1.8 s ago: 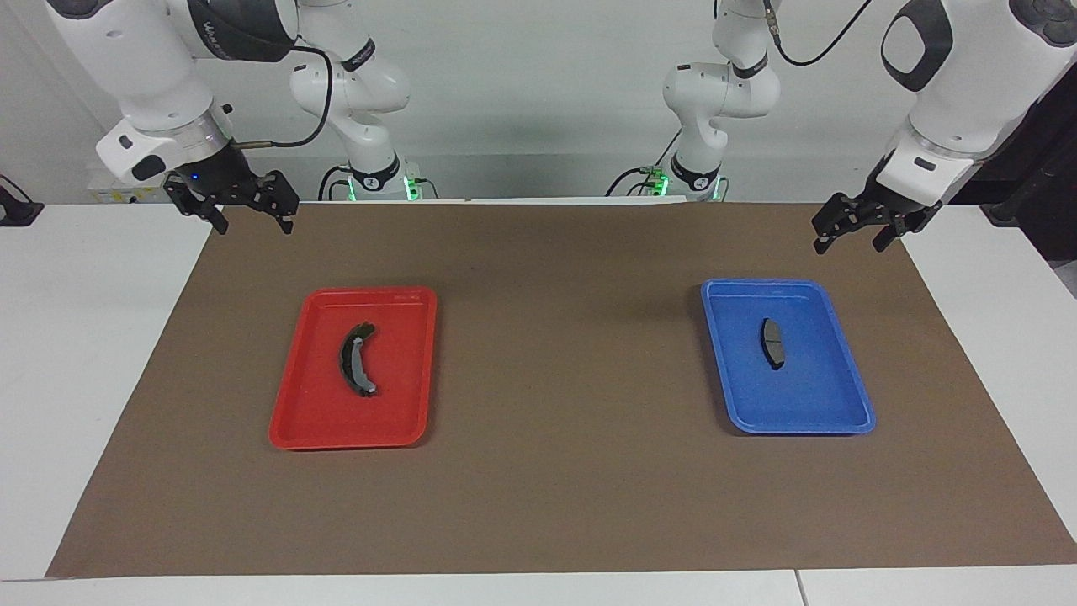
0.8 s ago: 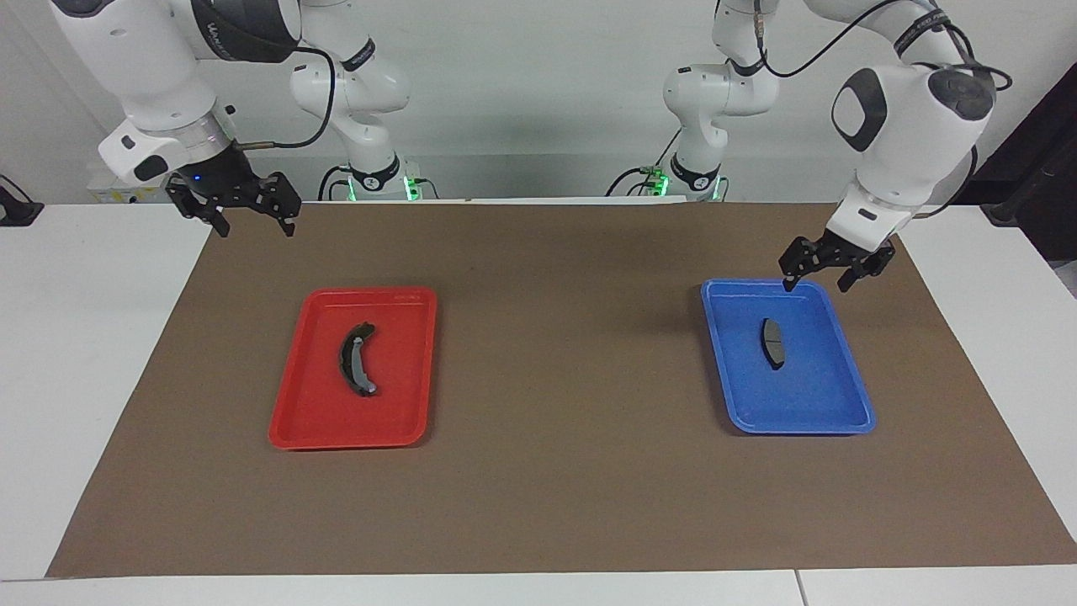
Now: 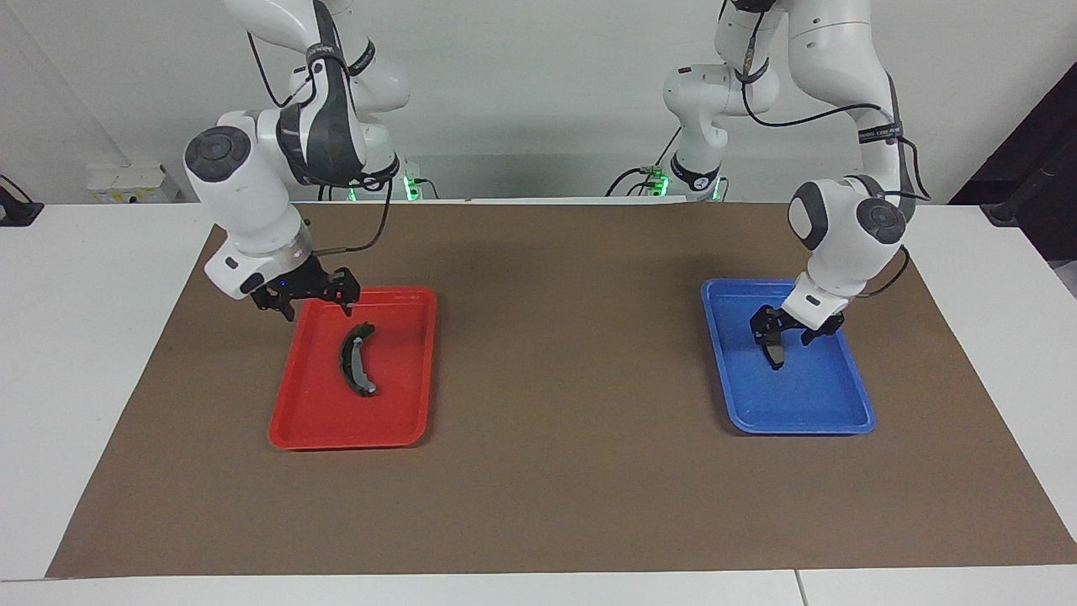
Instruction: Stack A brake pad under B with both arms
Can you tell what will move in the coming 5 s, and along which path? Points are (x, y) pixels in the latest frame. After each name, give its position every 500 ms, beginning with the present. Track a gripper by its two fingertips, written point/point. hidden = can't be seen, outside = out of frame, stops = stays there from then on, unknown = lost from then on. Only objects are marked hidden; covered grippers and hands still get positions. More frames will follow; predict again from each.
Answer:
curved dark brake shoe: (357, 360) (357, 360) (357, 360) (357, 360) (357, 362) (351, 359) (323, 333) (297, 306) stops
small flat dark brake pad: (772, 343) (772, 343) (774, 343) (803, 338) (745, 324) (623, 289) (574, 307) (535, 331) (519, 343) stops
robot's left gripper: (760, 343)/(804, 344) (754, 345)/(790, 345) (763, 346)/(781, 346) (789, 338)/(809, 339) (749, 319)/(771, 319) (607, 288)/(628, 286) (562, 301)/(583, 298) (519, 336)/(538, 333) (504, 345)/(523, 342) (505, 350)/(523, 347) (511, 360)/(535, 355)
robot's right gripper: (295, 317)/(348, 313) (319, 347)/(366, 343) (333, 360)/(373, 357) (339, 362)/(368, 359) (343, 362)/(364, 359) (339, 360)/(360, 357) (316, 329)/(339, 326) (273, 293)/(298, 288) stops

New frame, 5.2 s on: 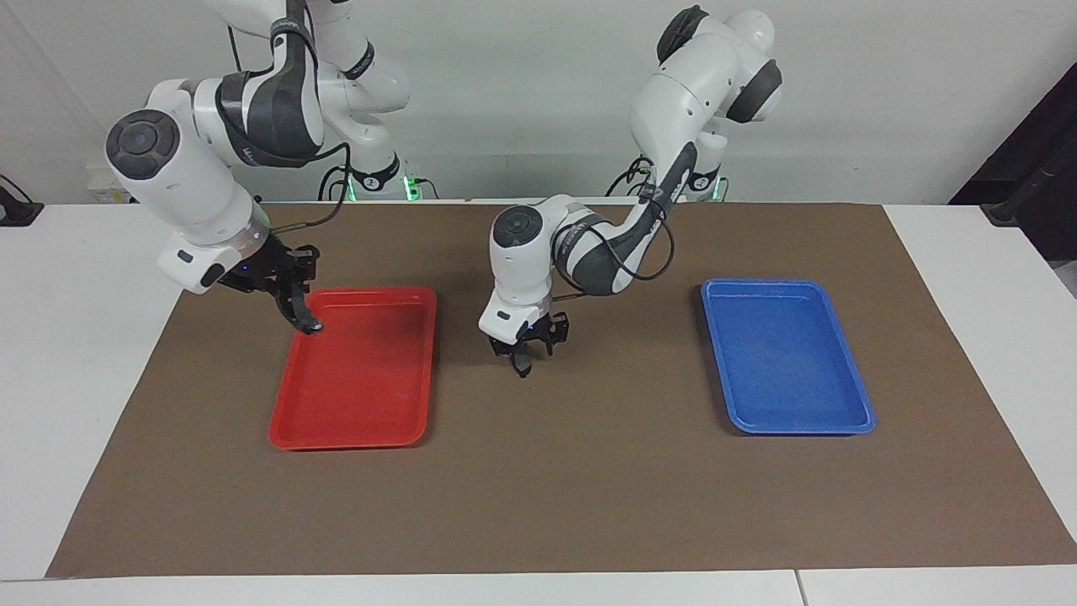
curved dark brake shoe: (298, 301) (302, 302) (398, 314) (484, 339) (518, 350) (517, 352) (518, 351) (518, 348) stops
robot's left gripper: (515, 363)/(547, 356) (542, 353)/(589, 339) (654, 306)/(711, 297) (785, 260)/(844, 258) (802, 232)/(860, 230) (792, 235)/(849, 233) stops
robot's right gripper: (281, 293)/(305, 288) (286, 295)/(311, 289) (383, 311)/(407, 305) (475, 337)/(497, 333) (500, 349)/(520, 346) (498, 350)/(518, 346) (500, 350)/(520, 346) (499, 347)/(518, 344) (501, 344)/(520, 340) (501, 343)/(520, 339) (486, 341)/(529, 333)

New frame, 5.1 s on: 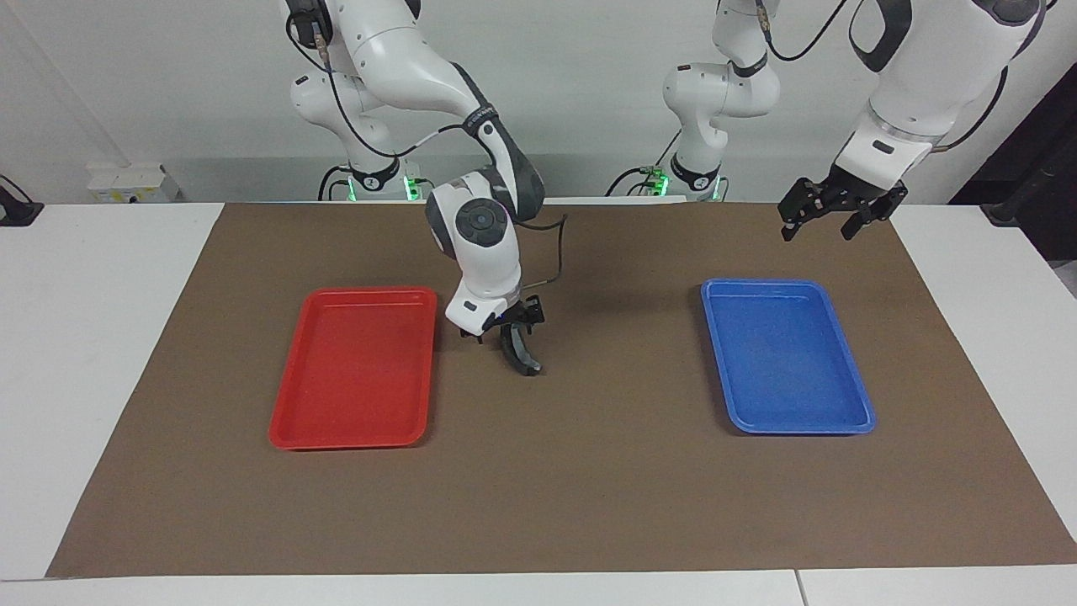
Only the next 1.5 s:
robot's right gripper: (483, 341)/(527, 333) (389, 329)/(441, 327) (272, 281)/(328, 283) (228, 239)/(286, 240)

